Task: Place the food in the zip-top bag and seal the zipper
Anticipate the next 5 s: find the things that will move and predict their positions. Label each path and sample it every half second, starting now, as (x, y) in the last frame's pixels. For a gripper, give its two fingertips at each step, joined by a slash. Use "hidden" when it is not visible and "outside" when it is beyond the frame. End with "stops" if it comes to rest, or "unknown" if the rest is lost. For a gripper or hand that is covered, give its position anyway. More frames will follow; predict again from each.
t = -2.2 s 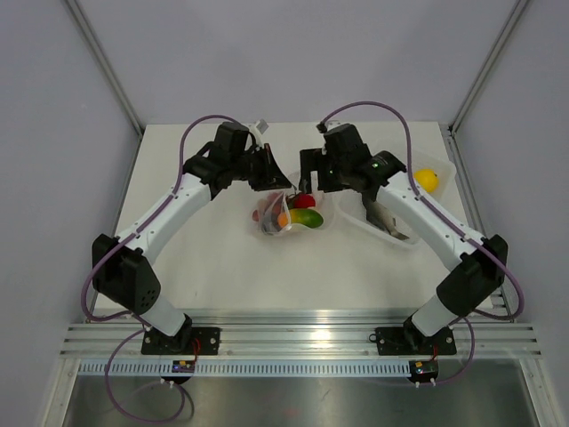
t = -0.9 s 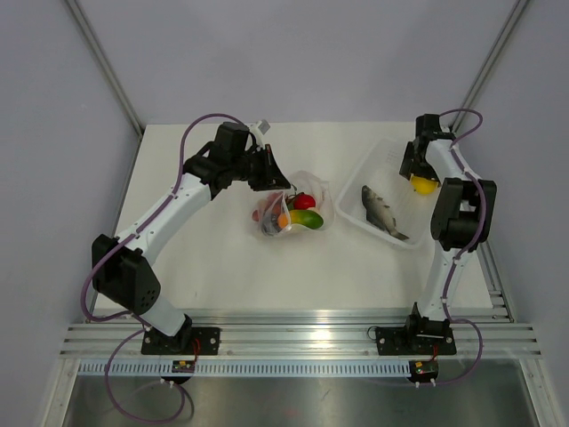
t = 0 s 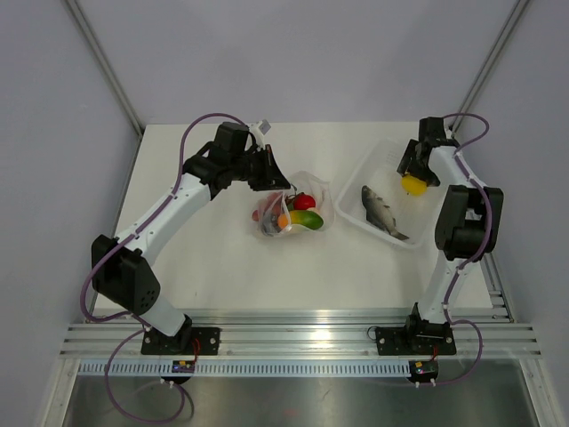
clear zip-top bag: (293, 206) (293, 207) (292, 209) (292, 211) (292, 211) (291, 209) (290, 196) stops
yellow lemon: (414, 183) (396, 160) (307, 200) (299, 206) (282, 206) (281, 205) (278, 193) (282, 191) (282, 191) stops
red tomato: (304, 203) (304, 205) (304, 206) (305, 208) (306, 207) (306, 205) (305, 193) (299, 190) stops
green and orange mango: (303, 219) (304, 222) (304, 222) (305, 226) (306, 226) (304, 224) (290, 210) stops
robot's left gripper: (289, 185)/(289, 185) (291, 186)/(291, 186) (291, 188)/(291, 188) (290, 189)/(290, 189) (291, 188)/(291, 188) (289, 185)/(289, 185) (270, 166)/(294, 167) (232, 194)/(256, 203) (240, 202)/(260, 214) (253, 198)/(266, 207) (252, 201)/(269, 213)
robot's right gripper: (405, 175)/(428, 184) (388, 151)/(412, 162) (297, 194)/(321, 195) (290, 199)/(319, 200) (328, 194)/(353, 197) (325, 216)/(336, 217) (315, 191)/(315, 191) (309, 186)/(309, 186) (307, 187)/(307, 187) stops

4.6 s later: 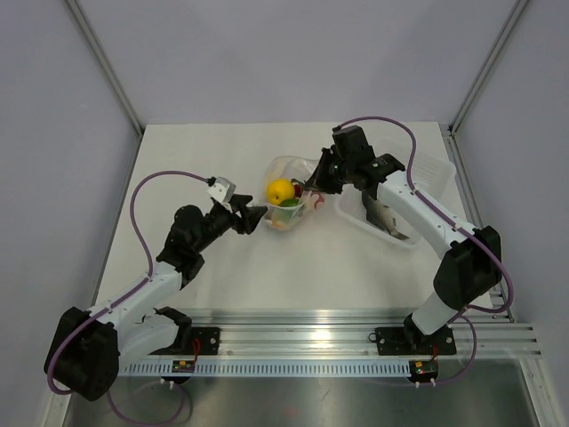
clear zip-top bag: (292, 192) (291, 195) (291, 195) (291, 194) (290, 197) (289, 202) (287, 210) (286, 211) (286, 211) (285, 213) (284, 216)
yellow lemon: (280, 192) (278, 194) (278, 194) (280, 194) (284, 191) (284, 197) (282, 201) (282, 203) (283, 203) (282, 205) (281, 209)
red tomato: (297, 190) (296, 191) (296, 191) (296, 192) (300, 197) (301, 205) (302, 215) (302, 216) (302, 216) (303, 218) (303, 222)
green and orange mango: (286, 208) (285, 211) (286, 211) (287, 210) (288, 212) (286, 218) (283, 221) (283, 222) (283, 222) (281, 223) (278, 224)
robot's left gripper: (253, 197)/(267, 207) (252, 203)/(269, 216) (259, 210)/(269, 218) (267, 210)/(267, 210) (267, 192)/(267, 192) (266, 204)/(266, 204) (264, 205)/(264, 205) (264, 205)/(264, 205) (264, 205)/(264, 205) (258, 205)/(258, 205) (250, 193)/(259, 206)
robot's right gripper: (305, 187)/(305, 187) (306, 190)/(306, 190) (306, 190)/(306, 190) (308, 186)/(310, 187) (307, 181)/(329, 177) (284, 194)/(292, 176) (266, 205)/(268, 186) (261, 207)/(262, 194) (260, 200)/(260, 200) (264, 200)/(264, 200) (271, 200)/(271, 200)

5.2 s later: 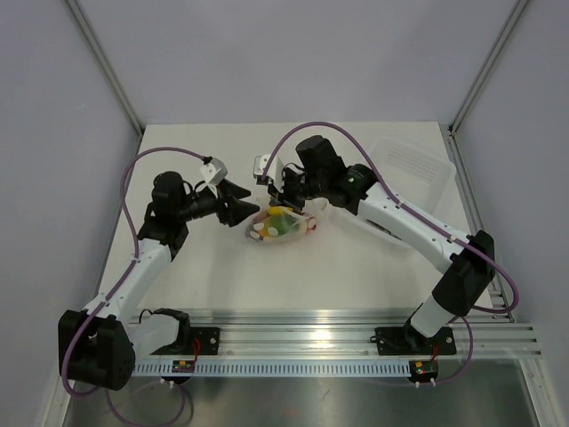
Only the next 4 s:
clear zip-top bag: (284, 216) (284, 216) (282, 220) (276, 217) (266, 209) (260, 202) (262, 189) (261, 185) (252, 220)
yellow lemon: (281, 209) (282, 208) (282, 209) (277, 206) (269, 200) (264, 193) (266, 179) (261, 175) (246, 220)
red tomato: (303, 222) (304, 223) (303, 232) (296, 233) (284, 227) (276, 221) (280, 209) (279, 199) (276, 223)
green and orange mango: (278, 224) (279, 223) (275, 226) (266, 222) (253, 213) (244, 204) (248, 192) (246, 189) (236, 234)
robot's left gripper: (251, 193)/(260, 206) (267, 200)/(270, 206) (265, 202)/(265, 202) (251, 192)/(251, 192) (228, 176)/(228, 176) (221, 171)/(221, 171) (223, 152)/(223, 152) (205, 148)/(231, 153) (178, 166)/(208, 163)
robot's right gripper: (271, 201)/(271, 201) (270, 201)/(270, 201) (269, 199)/(269, 199) (279, 195)/(279, 195) (303, 194)/(303, 194) (310, 197)/(310, 197) (311, 164)/(311, 164) (303, 180)/(320, 158) (338, 163)/(371, 159)

